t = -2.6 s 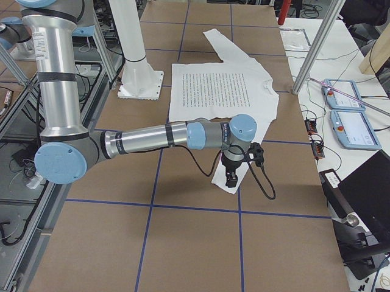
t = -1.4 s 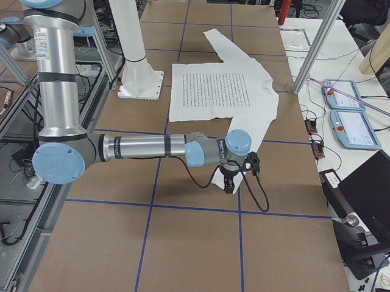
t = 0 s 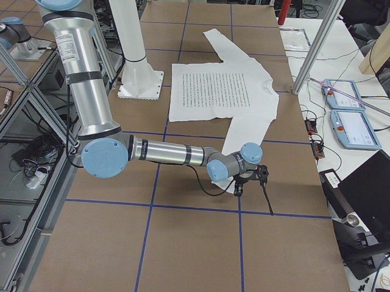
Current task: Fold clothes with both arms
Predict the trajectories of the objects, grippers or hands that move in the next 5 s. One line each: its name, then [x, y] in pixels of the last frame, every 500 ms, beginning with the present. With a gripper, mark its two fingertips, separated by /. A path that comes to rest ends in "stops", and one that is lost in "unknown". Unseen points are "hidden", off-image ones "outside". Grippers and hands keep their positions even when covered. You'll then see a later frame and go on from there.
white long-sleeved shirt: [229, 97] [229, 97] [229, 97] [229, 97] [229, 96] [228, 95] [227, 92] [226, 89] [225, 86] stops
robot's right gripper: [236, 180]/[236, 193] [235, 184]/[234, 194] [234, 188]/[234, 193] [234, 189]/[233, 194] [234, 190]/[234, 191] [238, 159]/[238, 159] [243, 110]/[243, 110] [245, 71]/[245, 71] [238, 50]/[238, 50] [234, 47]/[234, 47] [234, 50]/[234, 50]

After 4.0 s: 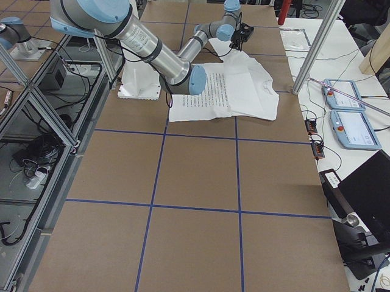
robot's left gripper: outside outside outside outside/[225, 2] [226, 8]/[224, 12] [221, 19]/[220, 23] [217, 26]/[216, 29] [215, 28]/[214, 31] [214, 29]/[213, 32] [213, 31]/[213, 31] [219, 31]/[219, 31]
robot's right gripper: [239, 50]/[238, 50] [234, 47]/[234, 47] [234, 50]/[234, 50] [235, 46]/[231, 52] [240, 46]/[232, 57] [245, 63]/[236, 74] [245, 67]/[237, 79] [245, 68]/[237, 80] [245, 68]/[237, 80] [245, 68]/[237, 80] [248, 73]/[239, 85]

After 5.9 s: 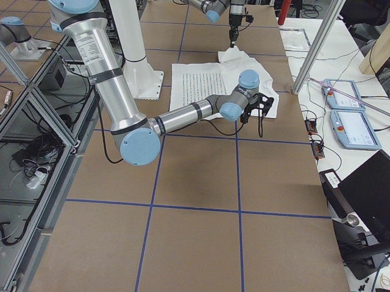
robot's left gripper: [232, 49]/[232, 49] [234, 75]/[235, 75] [227, 94]/[227, 94] [224, 99]/[224, 100] [223, 97]/[227, 99] [222, 82]/[225, 84] [219, 70]/[222, 71] [219, 68]/[221, 69] stops
robot's right gripper: [254, 107]/[246, 122] [252, 115]/[244, 129] [251, 116]/[243, 131] [250, 117]/[243, 132] [248, 115]/[240, 130] [218, 108]/[211, 121] [191, 103]/[182, 114] [178, 109]/[169, 119] [176, 113]/[168, 122] stops

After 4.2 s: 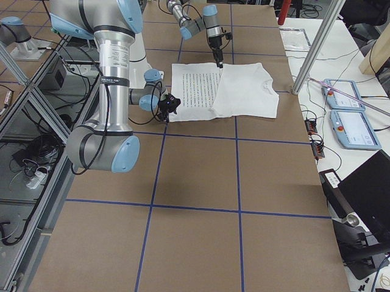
robot's left gripper: [219, 68]/[221, 69] [219, 67]/[221, 68] [217, 64]/[219, 65] [216, 62]/[218, 63] [216, 62]/[218, 63] [209, 61]/[211, 62] [190, 62]/[192, 64] [183, 61]/[184, 65] [176, 62]/[178, 66] [172, 62]/[174, 67] [170, 63]/[172, 66]
robot's right gripper: [176, 114]/[168, 122] [175, 116]/[168, 122] [174, 117]/[168, 123] [174, 118]/[169, 123] [172, 119]/[171, 119] [170, 115]/[170, 115] [162, 112]/[162, 112] stops

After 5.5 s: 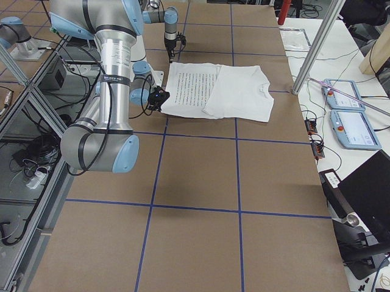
white long-sleeved shirt: [218, 91] [219, 90] [219, 89] [219, 88] [225, 88] [231, 89] [235, 89] [237, 89] stops
robot's left gripper: [171, 63]/[171, 63] [170, 57]/[170, 57] [168, 43]/[168, 43] [186, 42]/[186, 42] [216, 48]/[216, 48] [235, 51]/[235, 51] [246, 56]/[246, 56] [251, 59]/[251, 59] [251, 60]/[251, 60] [252, 59]/[252, 59] [254, 54]/[256, 56]
robot's right gripper: [160, 111]/[160, 111] [160, 109]/[160, 109] [162, 100]/[162, 101] [180, 93]/[180, 93] [215, 91]/[215, 91] [238, 96]/[238, 97] [253, 105]/[253, 106] [258, 109]/[258, 110] [260, 110]/[260, 110] [260, 110]/[260, 110] [266, 105]/[260, 112]

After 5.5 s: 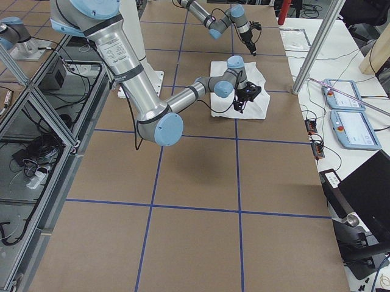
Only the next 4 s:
white long-sleeved shirt: [239, 91] [239, 91] [239, 91] [239, 90] [232, 92] [215, 95] [198, 98] [189, 100] [188, 100]
robot's left gripper: [253, 54]/[255, 56] [252, 54]/[254, 56] [252, 54]/[254, 56] [252, 54]/[254, 56] [252, 55]/[254, 56] [243, 53]/[244, 54] [234, 52]/[237, 53] [218, 59]/[221, 60] [199, 64]/[203, 67]
robot's right gripper: [252, 103]/[242, 113] [229, 104]/[218, 113] [222, 109]/[211, 117] [220, 112]/[213, 118] [210, 111]/[210, 111] [185, 99]/[185, 99] [154, 99]/[154, 99] [145, 98]/[141, 100] [176, 88]/[164, 95]

